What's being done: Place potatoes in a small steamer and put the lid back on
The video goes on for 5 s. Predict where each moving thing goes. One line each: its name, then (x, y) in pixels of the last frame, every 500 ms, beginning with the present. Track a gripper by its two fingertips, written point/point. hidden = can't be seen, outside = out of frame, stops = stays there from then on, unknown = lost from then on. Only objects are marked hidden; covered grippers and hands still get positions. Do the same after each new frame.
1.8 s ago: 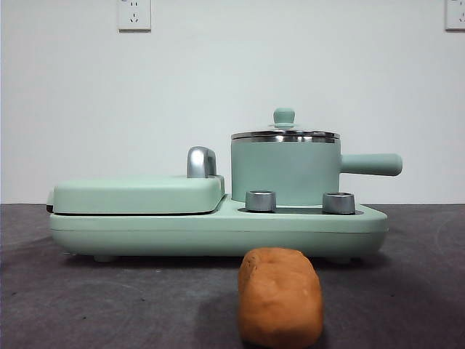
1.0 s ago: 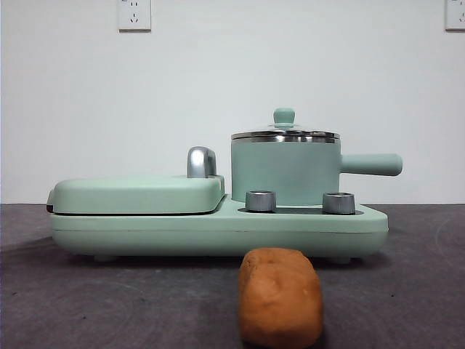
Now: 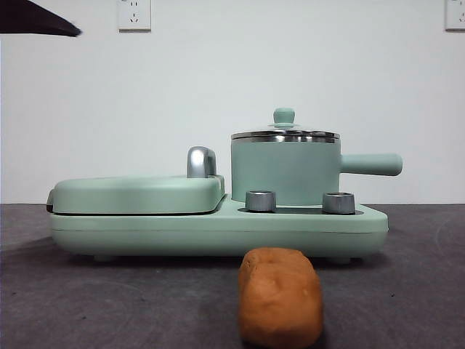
glass lid with green knob: (286, 127) (286, 127) (286, 127) (286, 127) (286, 127) (286, 127) (285, 127) (265, 97) (204, 57) (162, 45) (146, 44)
left gripper: (81, 33)/(120, 0) (152, 41)/(196, 0) (210, 62)/(256, 22) (250, 88)/(296, 66) (261, 121)/(307, 109) (269, 125)/(301, 124) (273, 123)/(297, 122) (253, 89)/(275, 86) (192, 44)/(215, 42) (149, 28)/(174, 28) (133, 25)/(159, 27)
right gripper: outside outside outside outside outside outside outside (389, 0)/(455, 23) (317, 48)/(397, 85) (243, 175)/(342, 199) (225, 289)/(321, 281)

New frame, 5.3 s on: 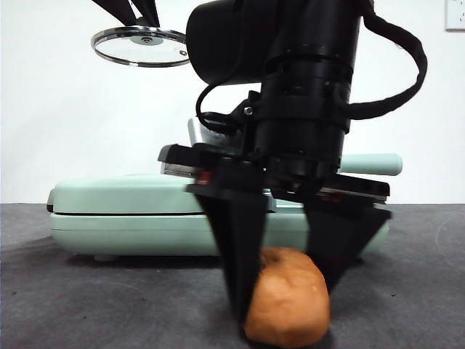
orange-brown potato: (286, 297) (268, 209) (267, 76) (281, 109) (296, 141) hidden hidden hidden hidden hidden hidden
glass lid with green knob: (145, 44) (145, 44) (143, 44) (143, 44) (145, 45) (148, 45) (156, 44) (177, 44) (219, 45) (266, 81) (288, 115)
left gripper: (132, 25)/(158, 27) (132, 26)/(158, 27) (130, 26)/(157, 28) (131, 26)/(157, 28) (132, 26)/(158, 28) (135, 26)/(161, 27) (142, 23)/(168, 23) (162, 23)/(188, 22) (204, 25)/(230, 21) (253, 68)/(278, 66) (277, 107)/(298, 103)
right gripper: (240, 323)/(322, 298) (234, 224)/(299, 203) (244, 82)/(289, 84) (263, 115)/(297, 113) (277, 144)/(310, 143) (266, 135)/(308, 141) (268, 84)/(315, 99) (285, 31)/(335, 49) outside outside outside

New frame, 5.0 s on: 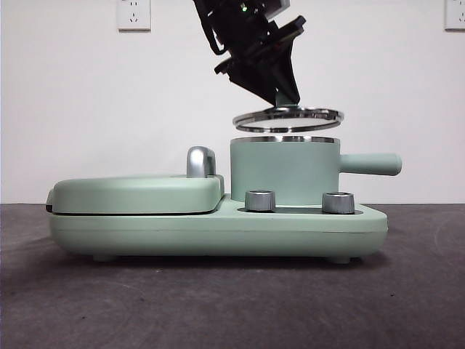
glass lid with green knob: (288, 115) (285, 124) stops
left gripper: (277, 106)/(299, 103) (273, 119)/(295, 117) (274, 121)/(296, 120) (262, 110)/(291, 103) (236, 84)/(280, 65) outside (36, 12)/(69, 0) outside outside outside outside

